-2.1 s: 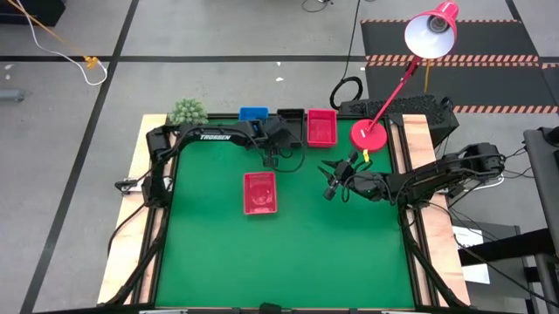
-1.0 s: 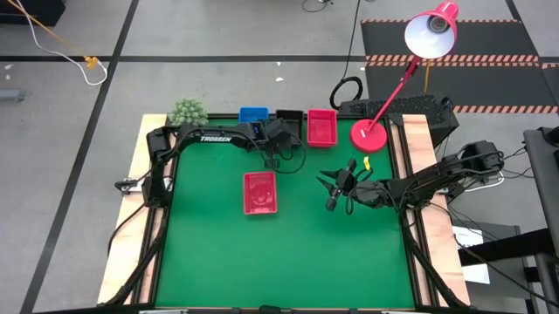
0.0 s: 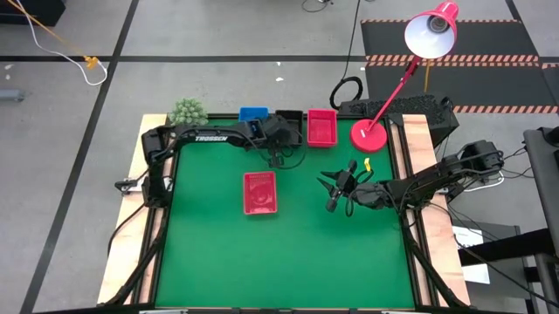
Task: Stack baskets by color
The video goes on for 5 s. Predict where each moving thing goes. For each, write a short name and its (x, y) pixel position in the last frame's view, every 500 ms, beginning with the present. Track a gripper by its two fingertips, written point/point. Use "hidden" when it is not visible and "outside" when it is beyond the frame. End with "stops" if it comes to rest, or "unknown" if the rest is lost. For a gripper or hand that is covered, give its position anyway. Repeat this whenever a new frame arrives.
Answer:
pink basket: (260, 193) (260, 193) (260, 193) (260, 192) (263, 188) (269, 183) (269, 181) (270, 181) (272, 182) (277, 180) (290, 151)
robot's left gripper: (281, 140)/(281, 144) (269, 162)/(269, 170) (256, 198)/(256, 212) (252, 206)/(252, 218) (255, 207)/(255, 208) (260, 197)/(260, 198) (260, 196)/(260, 196) (261, 197)/(260, 197) (262, 197)/(262, 202) (245, 188)/(247, 202) (244, 195)/(246, 206)
robot's right gripper: (317, 178)/(320, 173) (317, 184)/(320, 179) (317, 187)/(319, 182) (316, 185)/(319, 181) (289, 189)/(291, 184) (268, 198)/(270, 193) (269, 201)/(272, 192) (274, 199)/(275, 194) (275, 199)/(275, 199) (284, 198)/(284, 198) (301, 172)/(301, 172)

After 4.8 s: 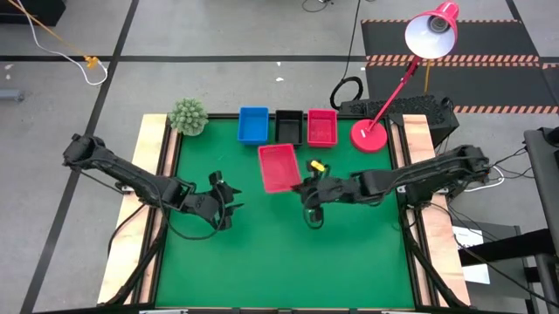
pink basket: (279, 167) (306, 127) (318, 107) (320, 102) (320, 103) (319, 113) (321, 120) (321, 121) (321, 122) (322, 126) (322, 127)
robot's right gripper: (291, 186)/(291, 186) (317, 150)/(318, 149) (329, 125)/(329, 125) (330, 120)/(330, 120) (327, 121)/(327, 121) (322, 131)/(322, 130) (327, 135)/(327, 134) (328, 133)/(328, 133) (328, 134)/(328, 133) (327, 137)/(328, 134) (325, 140)/(328, 131)

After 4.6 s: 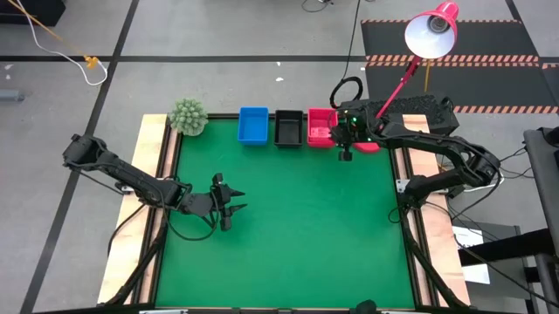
robot's left gripper: (245, 195)/(247, 205) (245, 195)/(247, 205) (238, 175)/(240, 185) (235, 178)/(236, 182) (235, 187)/(235, 188) (232, 194)/(232, 194) (227, 191)/(227, 191) (222, 188)/(222, 189) (221, 188)/(221, 188) (222, 189)/(222, 189) (217, 187)/(217, 187)
robot's right gripper: (327, 137)/(327, 133) (322, 144)/(325, 135) (322, 149)/(323, 146) (319, 179)/(319, 179) (329, 193)/(329, 193) (339, 198)/(339, 198) (345, 198)/(345, 198) (347, 195)/(347, 195) stops

